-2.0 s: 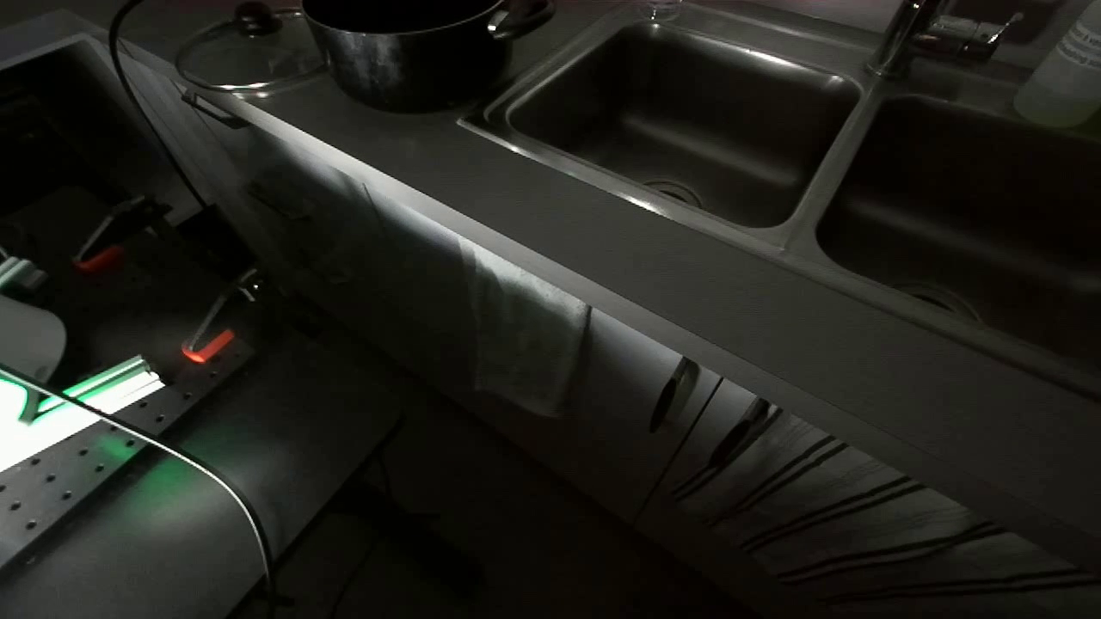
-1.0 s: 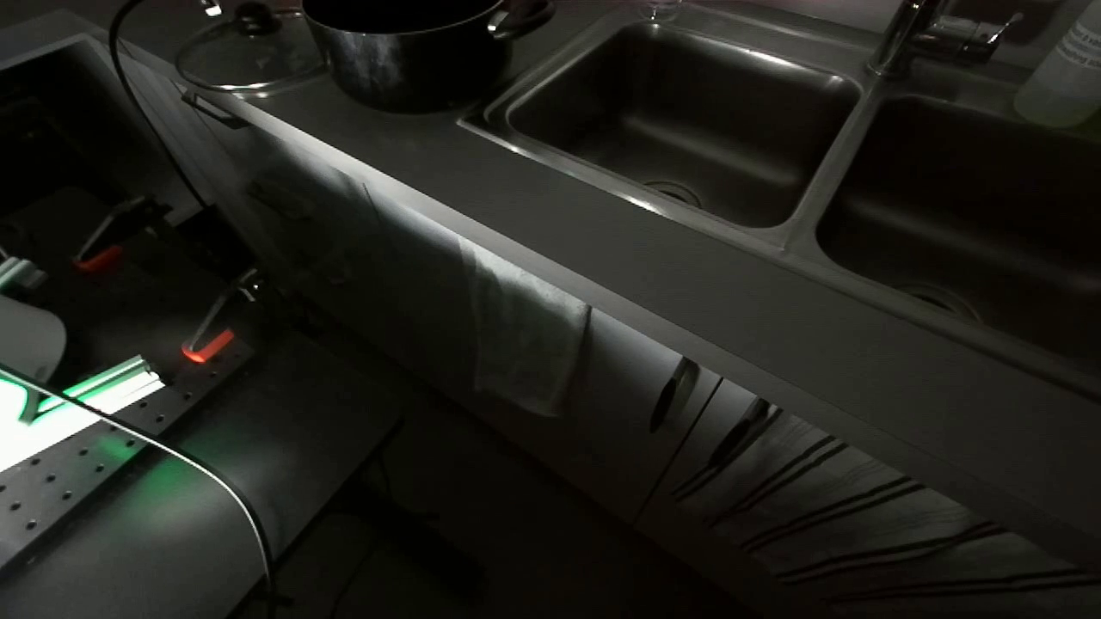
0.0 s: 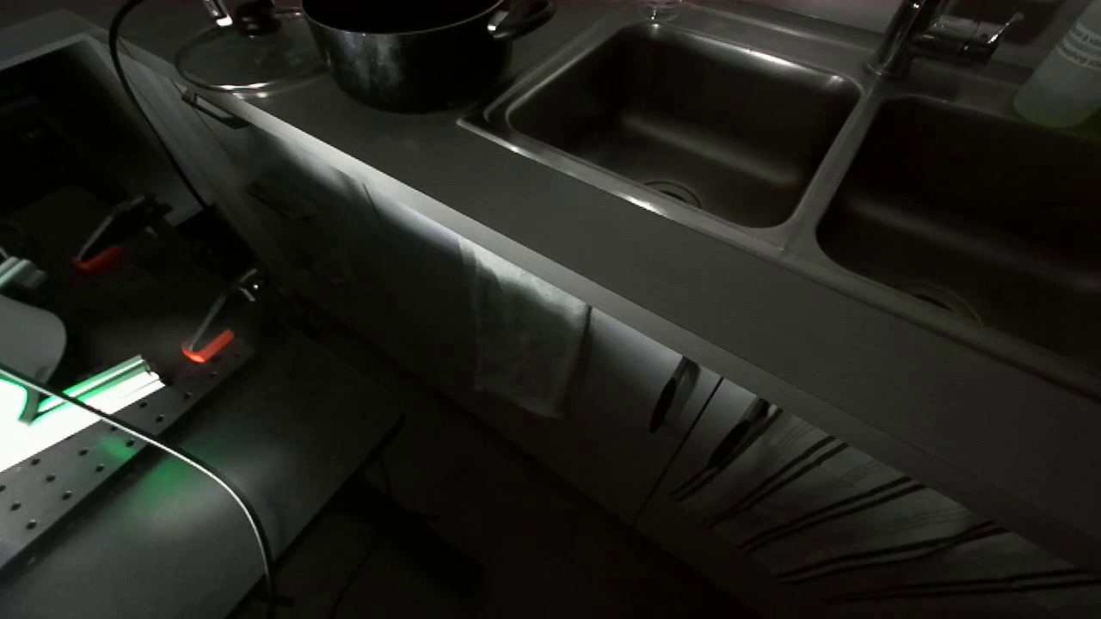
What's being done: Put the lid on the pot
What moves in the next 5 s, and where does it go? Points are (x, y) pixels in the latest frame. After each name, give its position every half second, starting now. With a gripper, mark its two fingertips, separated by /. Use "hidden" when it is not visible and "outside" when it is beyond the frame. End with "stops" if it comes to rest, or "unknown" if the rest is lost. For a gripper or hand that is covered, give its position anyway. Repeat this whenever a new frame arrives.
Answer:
glass lid with black knob: (255, 52) (252, 52) (249, 53) (223, 38) (179, 22) hidden hidden hidden hidden hidden hidden
robot gripper: (225, 26)/(294, 12) (235, 30)/(280, 20) (243, 34)/(268, 27) (216, 19)/(243, 14) outside outside outside outside outside outside outside

